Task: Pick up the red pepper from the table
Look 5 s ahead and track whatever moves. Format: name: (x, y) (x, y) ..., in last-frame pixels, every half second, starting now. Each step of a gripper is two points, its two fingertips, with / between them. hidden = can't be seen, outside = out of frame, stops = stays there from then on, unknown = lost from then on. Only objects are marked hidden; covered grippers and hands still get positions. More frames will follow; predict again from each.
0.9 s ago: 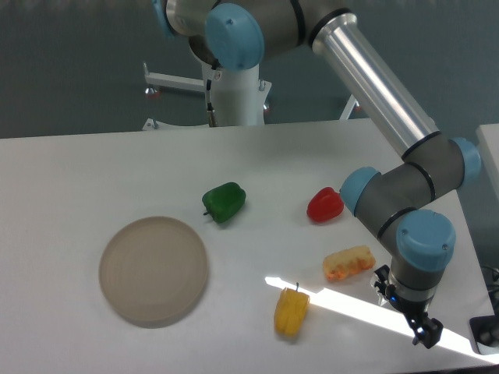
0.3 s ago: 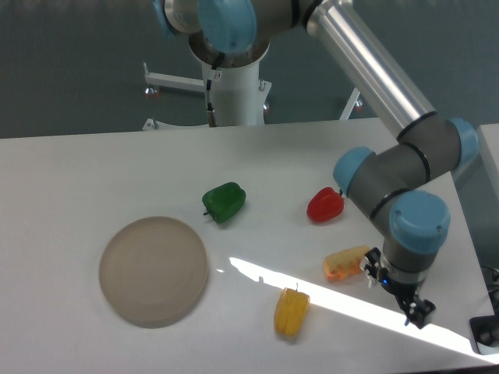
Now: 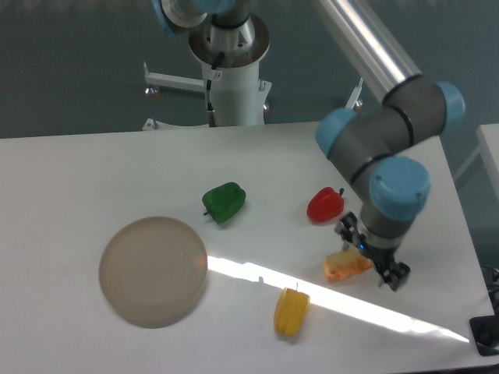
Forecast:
red pepper: (325, 205) (325, 205) (325, 205) (325, 205) (325, 205) (325, 205) (325, 205) (325, 206) (330, 208) (342, 210) (361, 219)
gripper: (381, 283)/(348, 249) (345, 229)/(321, 194) (342, 214)/(322, 179) (344, 216)/(324, 182) (344, 217)/(324, 183) (343, 217)/(323, 184) (342, 220)/(323, 188) (339, 218)/(322, 189) (338, 216)/(326, 195) (359, 218)/(345, 197) (377, 230)/(361, 208)

